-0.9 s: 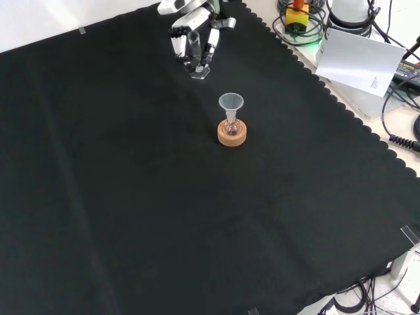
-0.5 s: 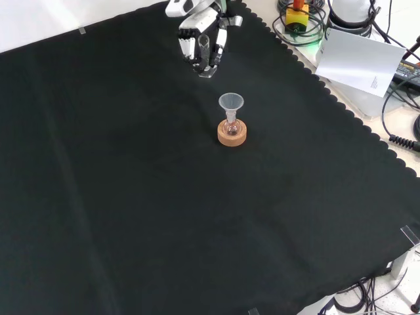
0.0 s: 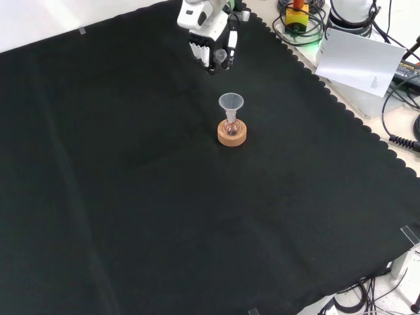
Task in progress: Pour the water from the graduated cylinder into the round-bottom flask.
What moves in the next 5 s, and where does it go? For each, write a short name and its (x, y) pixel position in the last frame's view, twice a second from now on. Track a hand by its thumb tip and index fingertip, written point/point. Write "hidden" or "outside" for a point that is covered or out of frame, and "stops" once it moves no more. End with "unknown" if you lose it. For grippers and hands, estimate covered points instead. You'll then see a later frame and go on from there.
clear graduated cylinder: (217, 57) (219, 58) (219, 65) (219, 70) stops
five-fingered robot hand: (226, 66)/(211, 69) (228, 67)/(214, 72) (229, 71)/(214, 79) (230, 74)/(214, 84) (231, 74)/(216, 85) (232, 73)/(216, 84) (230, 71)/(215, 82) (229, 69)/(214, 79) stops

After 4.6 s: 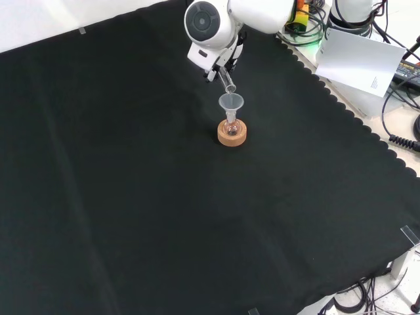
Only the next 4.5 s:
clear graduated cylinder: (221, 71) (220, 71) (219, 72) (219, 72) (219, 73) (220, 73) (219, 73) (218, 70) (212, 58) (203, 41)
five-fingered robot hand: (230, 68)/(214, 79) (229, 68)/(213, 79) (227, 68)/(212, 78) (227, 68)/(211, 77) (227, 68)/(212, 77) (228, 68)/(212, 77) (227, 68)/(212, 77) (226, 67)/(211, 77) (221, 60)/(205, 68) (214, 47)/(198, 53)

